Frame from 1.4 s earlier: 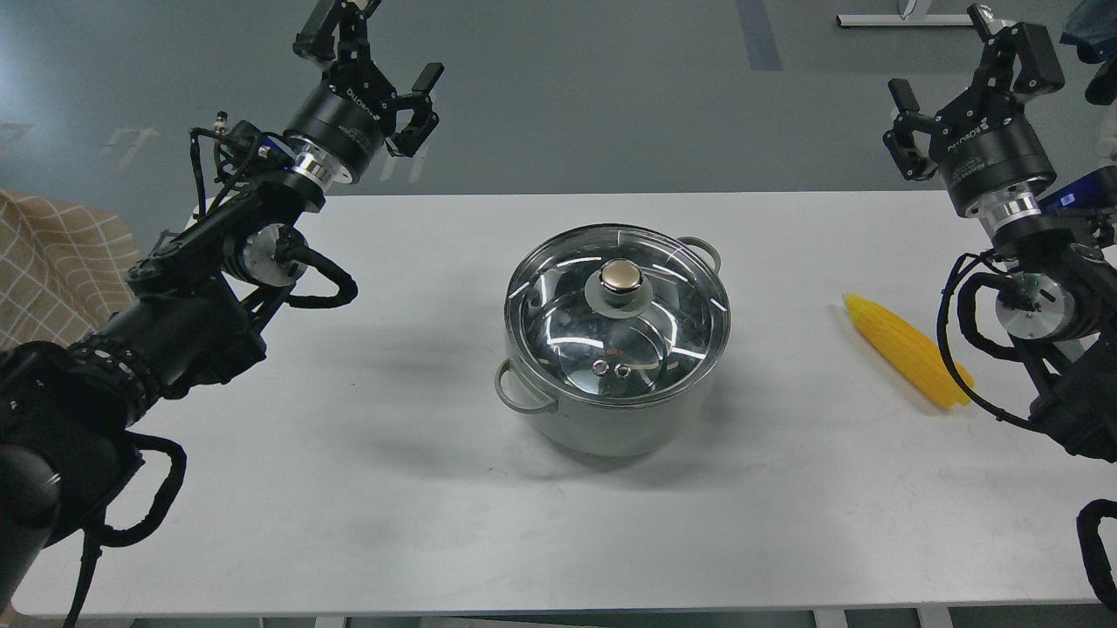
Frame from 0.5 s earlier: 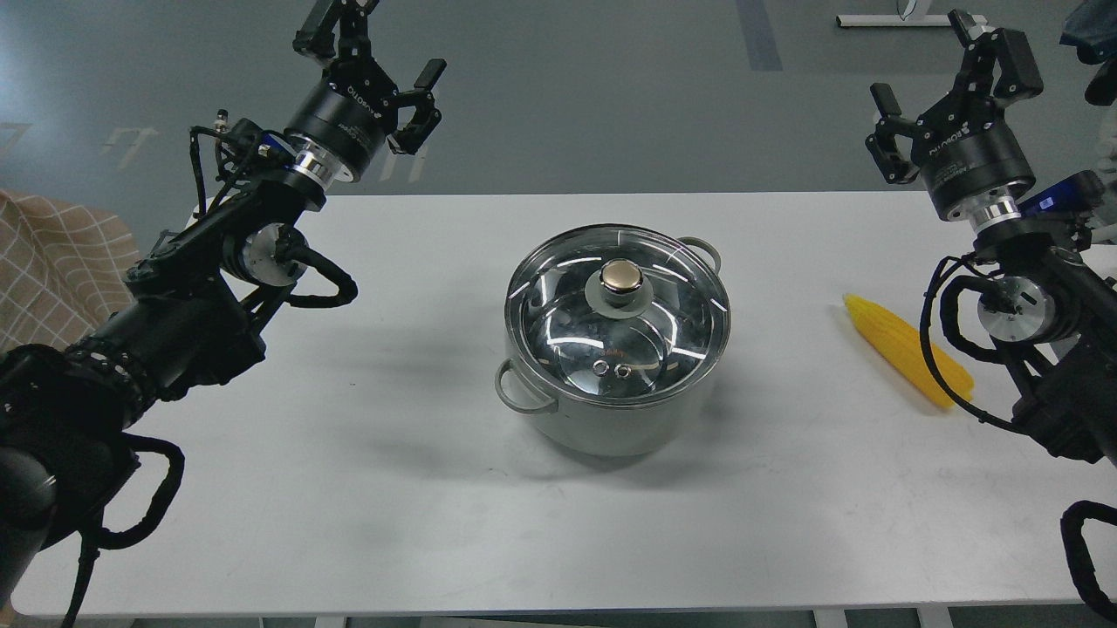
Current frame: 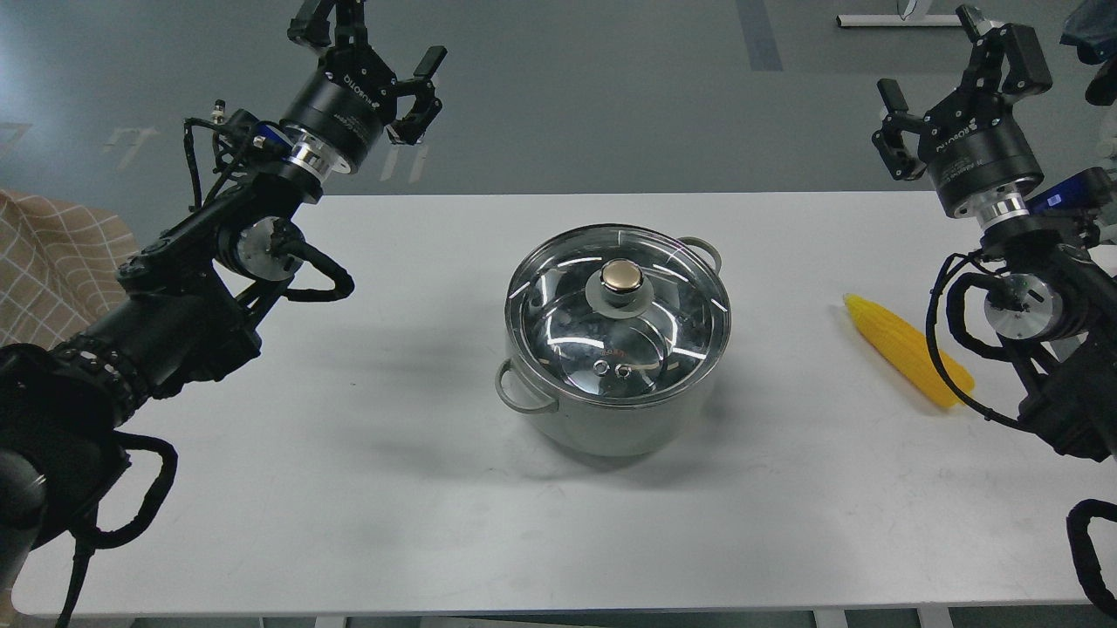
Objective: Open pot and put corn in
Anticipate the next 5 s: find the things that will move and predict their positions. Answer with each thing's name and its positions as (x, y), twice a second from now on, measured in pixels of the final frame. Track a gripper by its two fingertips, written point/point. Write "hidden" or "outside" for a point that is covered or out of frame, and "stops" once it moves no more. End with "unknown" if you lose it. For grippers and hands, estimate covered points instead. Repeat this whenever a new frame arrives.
glass pot lid with brass knob: (618, 314) (618, 314) (618, 314) (618, 314) (618, 314) (618, 314) (621, 308) (616, 249) (403, 245) (313, 301) (309, 341)
robot's left gripper: outside/(435, 43) outside/(434, 38) outside (644, 176)/(599, 127) (648, 297)/(614, 234) (650, 299)/(623, 256) (650, 284)/(643, 272) (656, 213)/(648, 202) (393, 148)/(382, 140) (309, 264)/(297, 258) (316, 306)/(300, 300)
robot's right gripper: (970, 9)/(891, 76) (970, 6)/(891, 74) (978, 7)/(899, 74) (978, 9)/(899, 76) (977, 16)/(900, 84) (977, 18)/(900, 85) (976, 26)/(900, 92) (974, 37)/(899, 102) (995, 39)/(918, 104) (986, 54)/(912, 118) (984, 62)/(911, 126)

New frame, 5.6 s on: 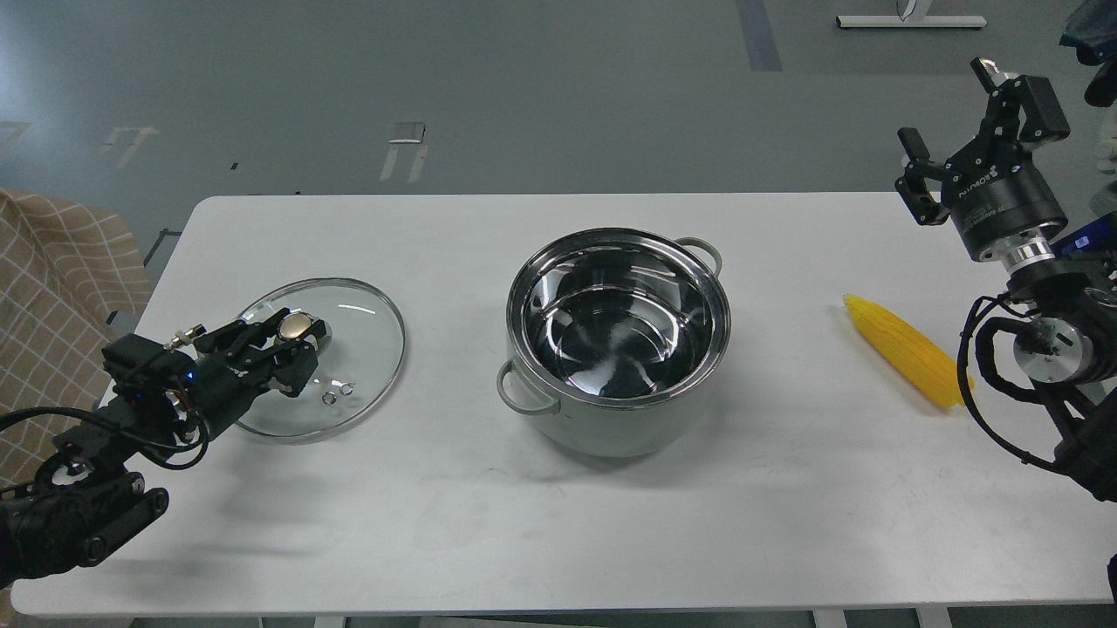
yellow corn cob: (909, 351) (909, 351) (909, 351) (909, 351) (909, 351) (909, 347) (901, 279) (761, 152) (623, 275) (622, 299) (622, 321)
robot's left gripper: (324, 323)/(292, 313) (323, 316)/(271, 305) (291, 141)/(253, 159) outside/(292, 14) outside outside outside outside outside outside outside
robot's right gripper: (984, 62)/(910, 126) (987, 62)/(913, 125) (996, 46)/(949, 115) (954, 234)/(1015, 235) (917, 331)/(979, 317) (885, 357)/(900, 351) (895, 291)/(900, 289) (722, 176)/(728, 170) (615, 295)/(627, 273) (608, 323)/(636, 276) (586, 234)/(632, 194)

